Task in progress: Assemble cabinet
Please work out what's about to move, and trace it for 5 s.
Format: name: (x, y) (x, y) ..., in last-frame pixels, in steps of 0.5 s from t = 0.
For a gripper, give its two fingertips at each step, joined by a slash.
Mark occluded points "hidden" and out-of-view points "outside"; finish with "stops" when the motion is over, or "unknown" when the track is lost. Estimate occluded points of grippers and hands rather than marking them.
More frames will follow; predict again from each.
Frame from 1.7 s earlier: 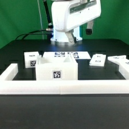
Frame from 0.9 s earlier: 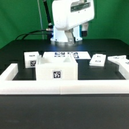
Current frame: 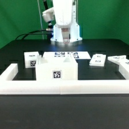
white cabinet body: (56, 69) (56, 69) (56, 69) (56, 69) (56, 69) (56, 68) (55, 67) (64, 68) (80, 68) (91, 70) (102, 71)
gripper: (67, 42)/(69, 39) (64, 44)/(60, 42) (61, 53)/(58, 49) (62, 63)/(59, 58) (61, 64)/(59, 59) (60, 62)/(60, 61) (60, 62)/(60, 61) (66, 62)/(66, 62) (83, 63)/(83, 63) (85, 63)/(85, 63) (101, 65)/(101, 65)

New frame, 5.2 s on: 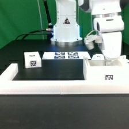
gripper: (107, 66)/(107, 65) (109, 67)/(109, 65) (111, 70)/(106, 63) (110, 58)/(105, 52) (115, 48)/(111, 44) (117, 51)/(109, 47) (123, 51)/(112, 47) (127, 55)/(115, 51) (127, 61)/(116, 56) (124, 60)/(118, 57) (121, 59)/(120, 59)

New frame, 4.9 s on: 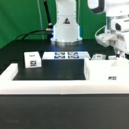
white cabinet door panel: (122, 61) (120, 55) (112, 51) (111, 51) (108, 53) (105, 54) (107, 54) (109, 53) (109, 54) (110, 55) (111, 57)
gripper: (121, 59)/(120, 59) (119, 54)/(119, 53) (110, 49)/(110, 49) (109, 49)/(109, 49) (109, 50)/(108, 49) (103, 52)/(103, 51) (105, 51)/(105, 51) (107, 51)/(107, 51) (107, 51)/(107, 51) (108, 53)/(107, 53) (110, 55)/(109, 55)

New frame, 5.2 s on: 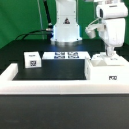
white cabinet door panel: (112, 58) (113, 59) (117, 63) stops
gripper: (110, 56)/(109, 55) (111, 56)/(110, 56) (115, 60)/(114, 60) (115, 62)/(115, 61) (116, 64)/(113, 59) (104, 52)/(102, 46) (97, 46)/(99, 43) (96, 47)/(99, 44) (96, 53)/(98, 49) (98, 56)/(101, 51) (98, 59)/(100, 55)

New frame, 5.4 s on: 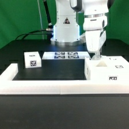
white cabinet door panel: (97, 61) (96, 58) (95, 55) (94, 54) (93, 53) (93, 53) (94, 54) stops
gripper: (99, 58)/(99, 57) (99, 58)/(99, 57) (96, 50)/(96, 50) (95, 49)/(95, 48) (94, 49)/(94, 48) (95, 49)/(94, 49) (95, 50)/(95, 50) (96, 51)/(96, 50) (96, 51)/(96, 50) (95, 51)/(95, 50) (94, 51)/(94, 50)

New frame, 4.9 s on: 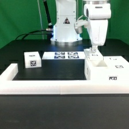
white cabinet door panel: (94, 54) (94, 55) (96, 57) (96, 58) (97, 59) (99, 62) (100, 63) stops
gripper: (94, 51)/(94, 50) (94, 51)/(94, 50) (96, 53)/(96, 52) (97, 54)/(96, 53) (98, 55)/(98, 55) (99, 59)/(99, 58) (101, 61)/(100, 60) (101, 61)/(100, 60) (100, 62)/(98, 55) (83, 50)/(86, 45) (86, 48)/(96, 45)

